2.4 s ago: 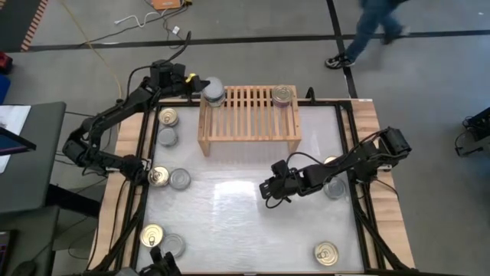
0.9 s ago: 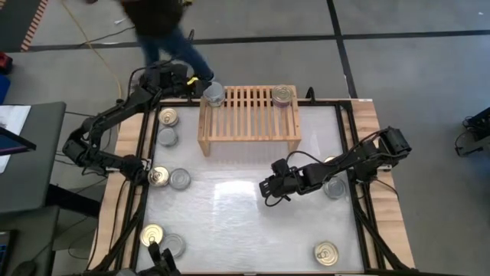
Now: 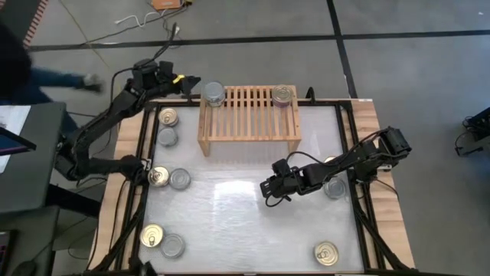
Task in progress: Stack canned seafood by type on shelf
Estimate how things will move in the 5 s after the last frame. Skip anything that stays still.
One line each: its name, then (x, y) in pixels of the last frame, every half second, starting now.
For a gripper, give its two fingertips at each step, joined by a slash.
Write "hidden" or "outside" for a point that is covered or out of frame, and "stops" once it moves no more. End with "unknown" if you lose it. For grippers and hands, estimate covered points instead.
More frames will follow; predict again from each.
silver seafood can: (180, 179) (180, 179) (180, 179) hidden hidden (180, 179) (180, 179) hidden (196, 195) (196, 195) (204, 199)
robot's left gripper: (195, 77)/(201, 79) (195, 101)/(201, 103) (208, 141)/(215, 143) (212, 166)/(219, 168) (185, 166)/(195, 168) (166, 147)/(176, 151) (171, 157)/(180, 161) (174, 175)/(183, 180) (209, 192)/(218, 198) (192, 173)/(202, 178) (171, 177)/(182, 181)
robot's right gripper: (267, 180)/(268, 180) (273, 182)/(273, 182) (285, 200)/(285, 199) (292, 210)/(293, 210) (290, 208)/(290, 207) (281, 197)/(282, 197) (277, 194)/(278, 193) (278, 195)/(279, 195) (280, 202)/(281, 201) (284, 207)/(285, 206) (284, 209)/(285, 208)

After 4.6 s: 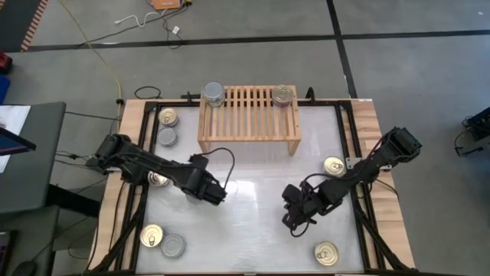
silver seafood can: (196, 195) (206, 200) (216, 206) (224, 210) stops
robot's left gripper: (187, 171)/(197, 176) (173, 180)/(183, 184) (203, 188)/(213, 194) (194, 190)/(204, 194) (202, 196)/(210, 201) (197, 199)/(204, 205) (200, 204)/(205, 210) (205, 200)/(210, 206) stops
robot's right gripper: (285, 208)/(285, 207) (284, 208)/(284, 207) (281, 205)/(282, 204) (277, 207)/(277, 207) (265, 211)/(266, 208) (242, 211)/(244, 210) (240, 206)/(243, 205) (238, 209)/(241, 208) (235, 207)/(238, 206) stops

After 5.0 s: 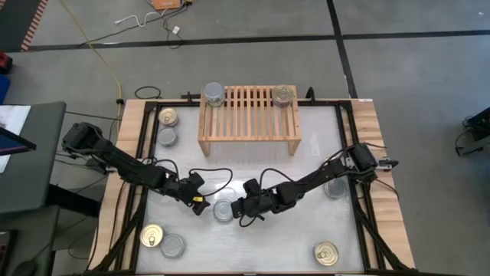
robot's left gripper: (205, 199)/(210, 205) (205, 199)/(210, 205) (205, 200)/(210, 205) (203, 204)/(209, 208) (209, 207)/(214, 211) (210, 210)/(215, 212) (215, 214)/(220, 216) (214, 217)/(220, 219) (216, 216)/(222, 217) (221, 209)/(226, 209) (219, 213)/(224, 214)
robot's right gripper: (233, 204)/(238, 203) (229, 209)/(234, 207) stops

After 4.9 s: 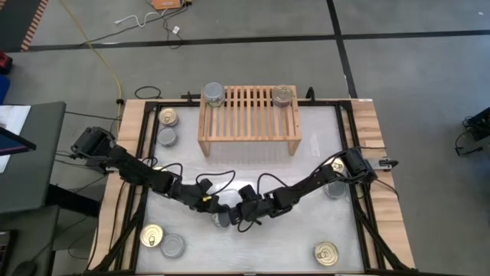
silver seafood can: (222, 217) (221, 217) (224, 209) (220, 175) (211, 134) (212, 120) stops
robot's left gripper: (220, 212)/(225, 212) (218, 215)/(221, 215) (220, 209)/(223, 209) (219, 176)/(221, 175) (205, 133)/(207, 131) (207, 119)/(211, 117) stops
robot's right gripper: (231, 210)/(231, 209) (231, 212)/(231, 212) (243, 204)/(243, 204) (269, 208)/(269, 208) (262, 209)/(262, 209) (260, 204)/(260, 204) stops

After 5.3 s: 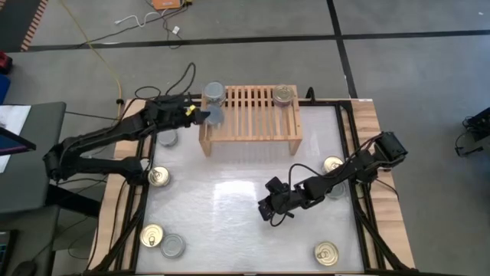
gold pull-tab can: (158, 176) (158, 176) (158, 176) (158, 176) (158, 176) (158, 176) (158, 176) (158, 176) (158, 176) (158, 176) (172, 181)
robot's left gripper: (204, 114)/(210, 114) (201, 122)/(207, 120) (205, 123)/(211, 122) (205, 124)/(211, 124) (189, 132)/(195, 132) (192, 156)/(198, 159) (195, 182)/(200, 187) (192, 202)/(200, 206) (167, 182)/(178, 183) (161, 171)/(170, 175) (166, 179)/(174, 184)

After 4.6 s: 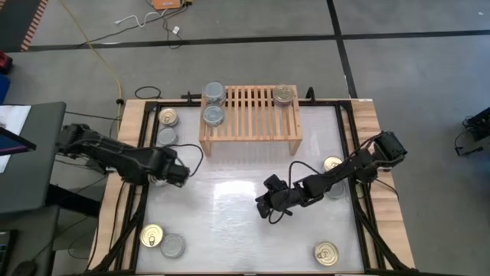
gold pull-tab can: (158, 176) (175, 182) (192, 188) (203, 192) (215, 194) (232, 199) stops
robot's left gripper: (160, 172)/(169, 176) (168, 180)/(176, 186) (206, 185)/(213, 190) (187, 181)/(195, 186) (208, 193)/(214, 195) (210, 192)/(215, 194) (210, 190)/(216, 192) stops
robot's right gripper: (256, 199)/(256, 199) (254, 194)/(255, 194) (254, 198)/(255, 198) (251, 199)/(252, 198) (250, 199)/(251, 199) (251, 199)/(252, 199) (246, 199)/(247, 198) (241, 203)/(243, 202) (240, 199)/(245, 197) stops

